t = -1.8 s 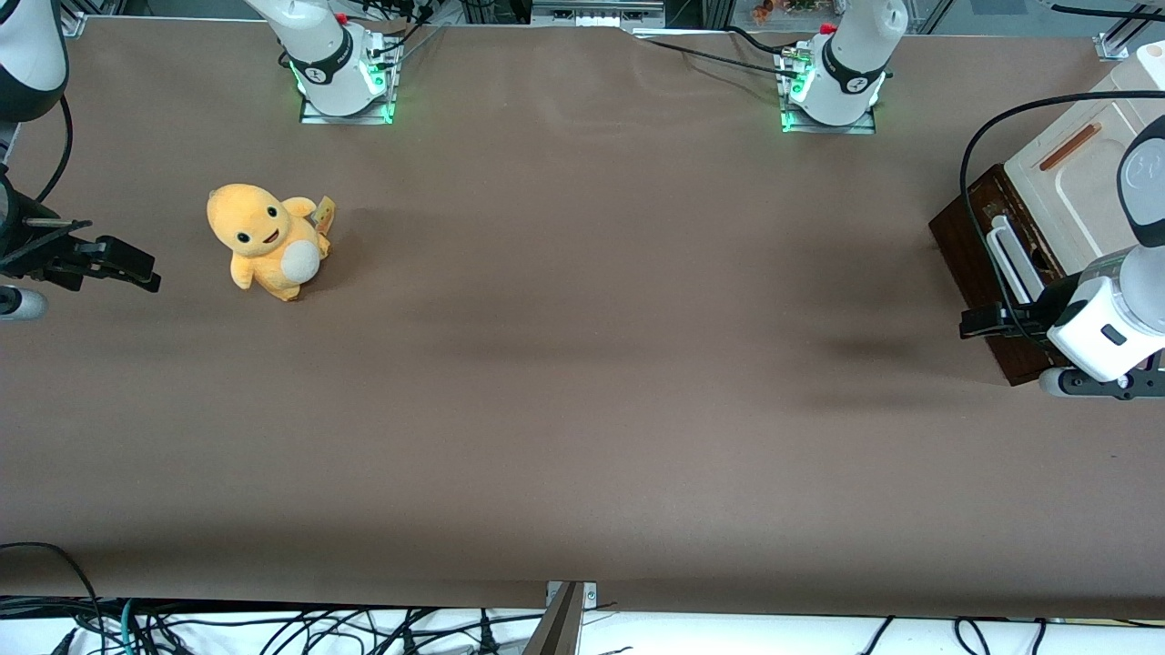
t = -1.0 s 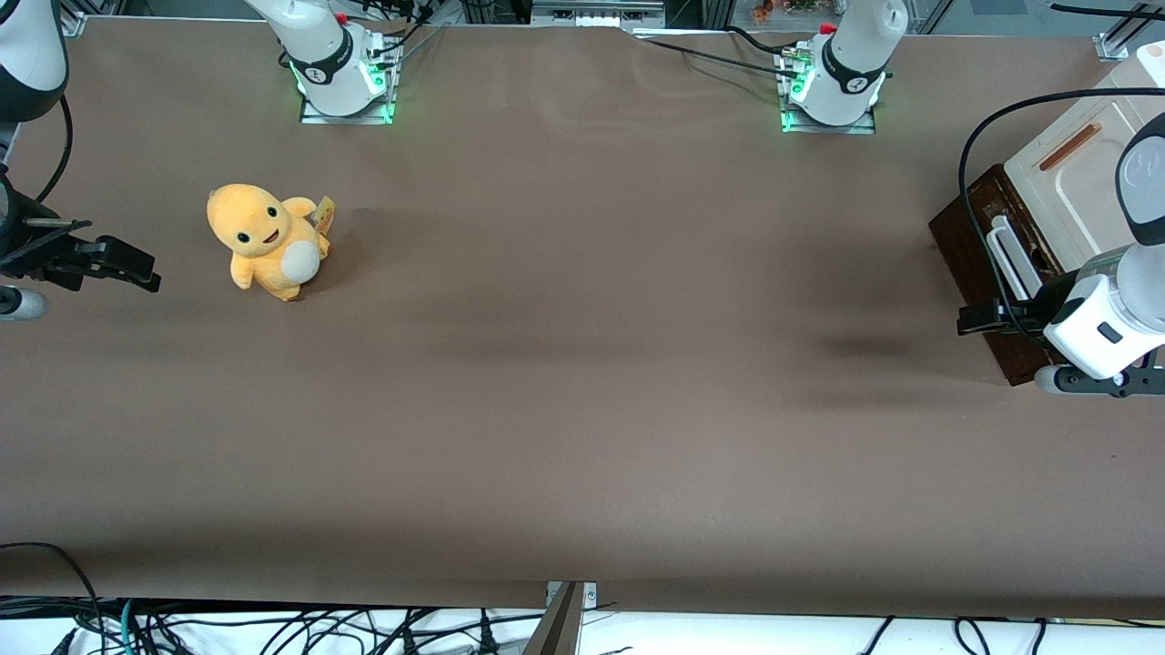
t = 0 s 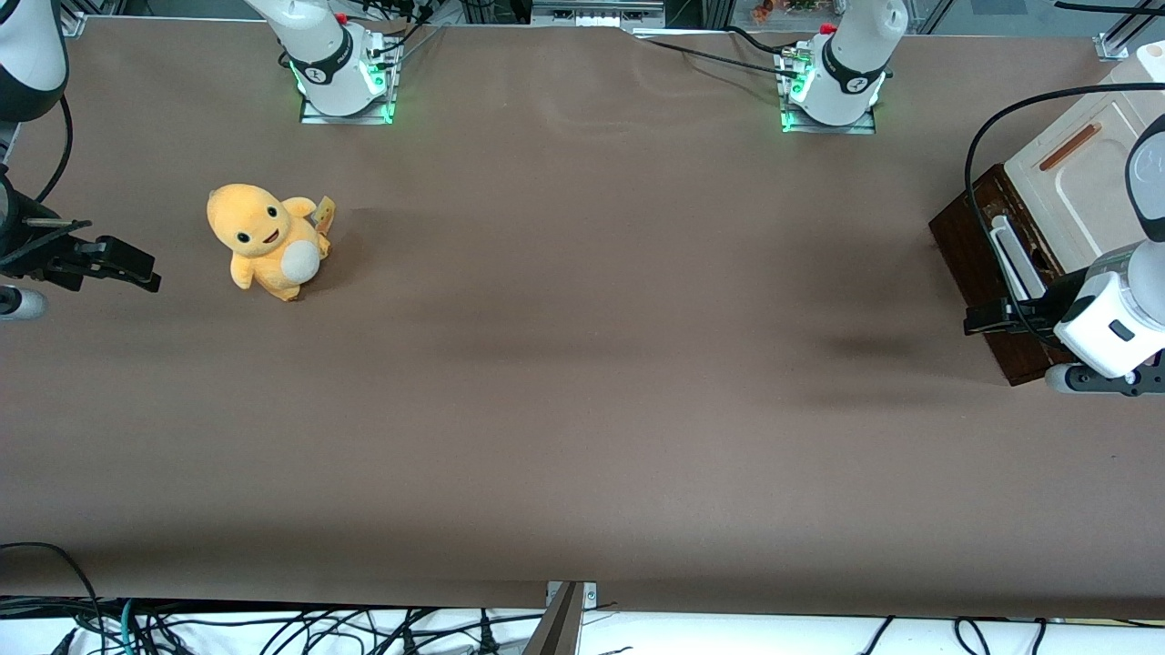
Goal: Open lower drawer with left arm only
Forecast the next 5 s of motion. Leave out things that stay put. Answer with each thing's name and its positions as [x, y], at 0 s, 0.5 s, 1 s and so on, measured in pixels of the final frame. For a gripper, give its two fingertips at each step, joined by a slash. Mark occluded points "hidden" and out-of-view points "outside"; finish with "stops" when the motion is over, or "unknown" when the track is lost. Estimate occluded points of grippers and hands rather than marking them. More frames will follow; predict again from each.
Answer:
gripper: [968, 327]/[1037, 328] [968, 327]/[1037, 328] [981, 312]/[1055, 310] [971, 301]/[1047, 289] [952, 308]/[1022, 290] [952, 311]/[1013, 285] [949, 307]/[1001, 279] [945, 302]/[991, 276] [950, 298]/[992, 275] [962, 295]/[1004, 271] [980, 294]/[1023, 271]

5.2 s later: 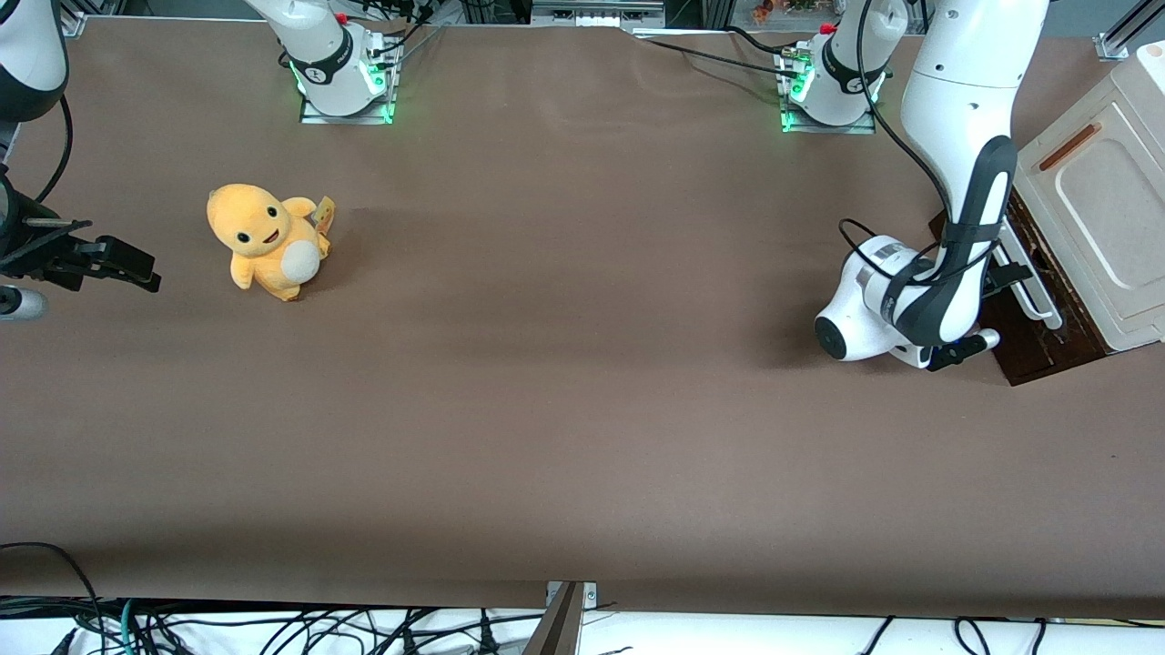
gripper: [985, 293]/[1028, 270] [997, 291]/[1037, 267] [1001, 289]/[1038, 266] [1010, 286]/[1040, 268] [1017, 282]/[1036, 271] [1020, 280]/[1028, 275] [1019, 280]/[1027, 276] [1011, 281]/[1019, 276] [1004, 282]/[1012, 277] [996, 284]/[1004, 279] [988, 281]/[996, 277]

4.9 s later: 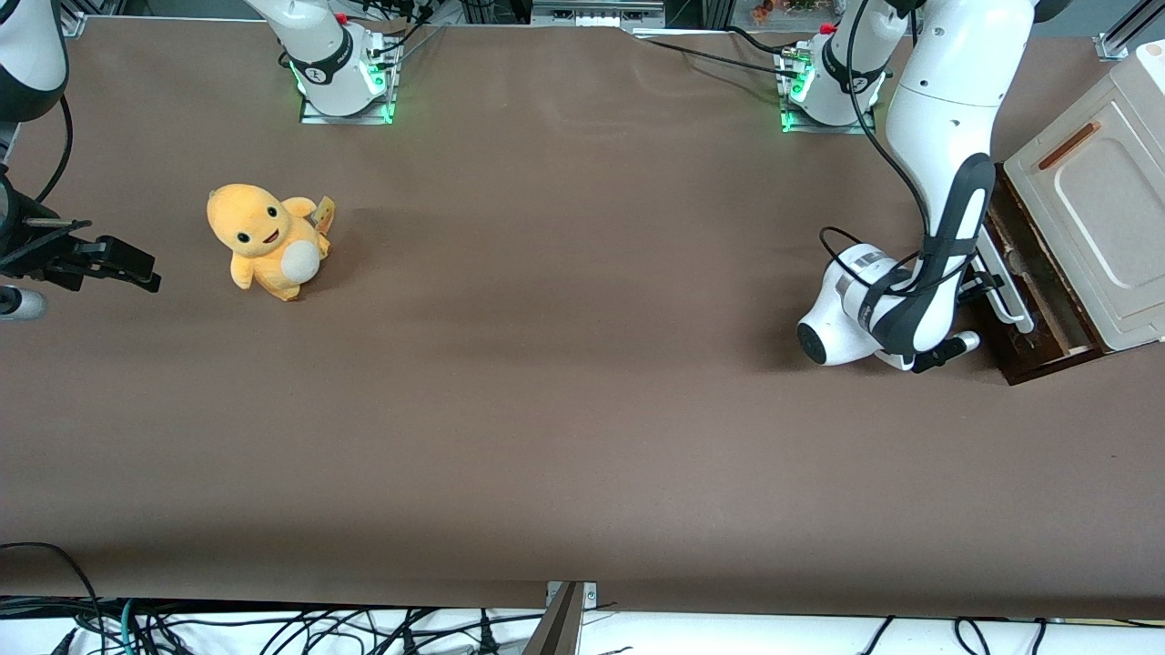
dark wooden drawer with white handle: [1012, 277] [1008, 275] [1004, 273] [1002, 272] [1000, 271] [998, 270] [997, 269] [995, 269] stops
gripper: [993, 283]/[1001, 278] [981, 280]/[989, 276] [981, 280]/[989, 276] [974, 277]/[981, 272] [972, 276]/[979, 271] [972, 276]/[979, 271] [971, 276]/[978, 272] [970, 277]/[978, 272] [964, 277]/[972, 273] [957, 275]/[965, 270] [953, 272]/[963, 266]

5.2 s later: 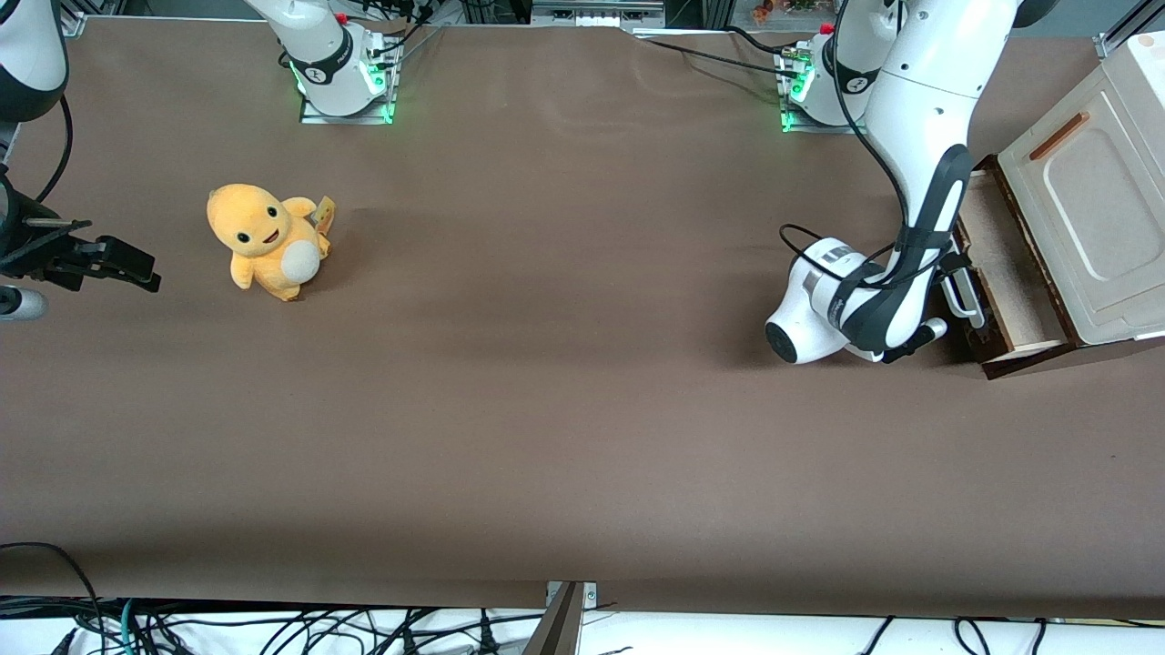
gripper: [943, 273]/[967, 257] [934, 278]/[970, 253] [927, 281]/[963, 255] [911, 289]/[956, 266] [892, 293]/[951, 275] [894, 315]/[961, 302] [923, 319]/[992, 310] [953, 318]/[1023, 312] [957, 337]/[1023, 331] [966, 347]/[1033, 345] [981, 344]/[1053, 348]

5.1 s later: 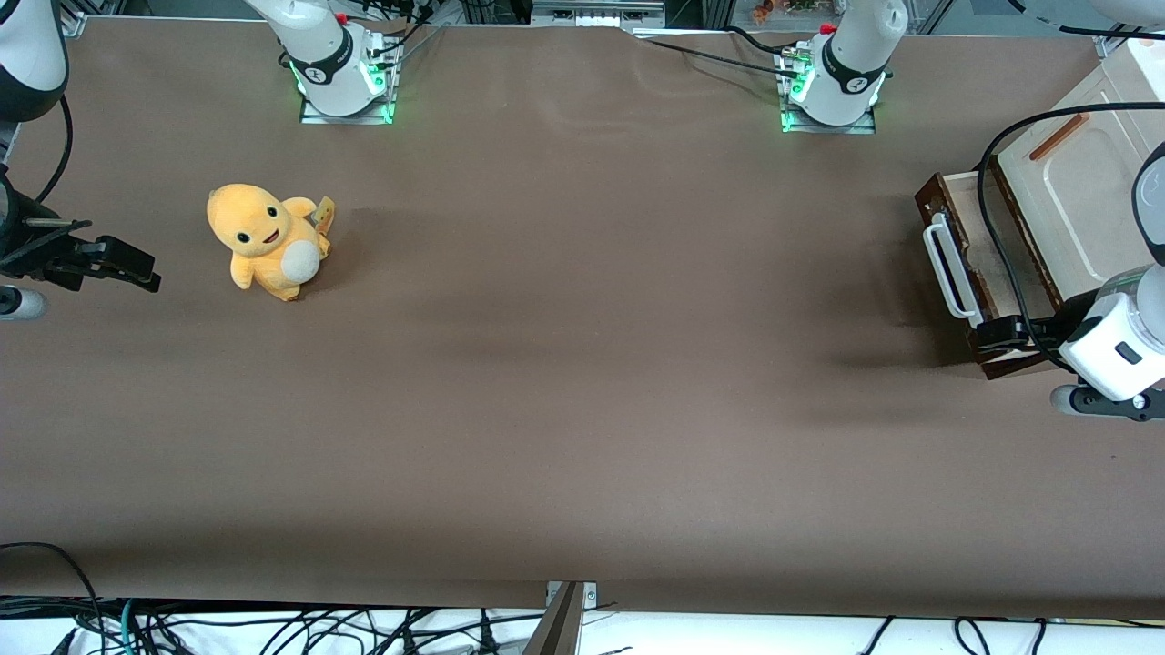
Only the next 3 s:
gripper: [981, 344]/[1053, 348] [976, 351]/[1048, 356] [957, 347]/[1030, 351] stops

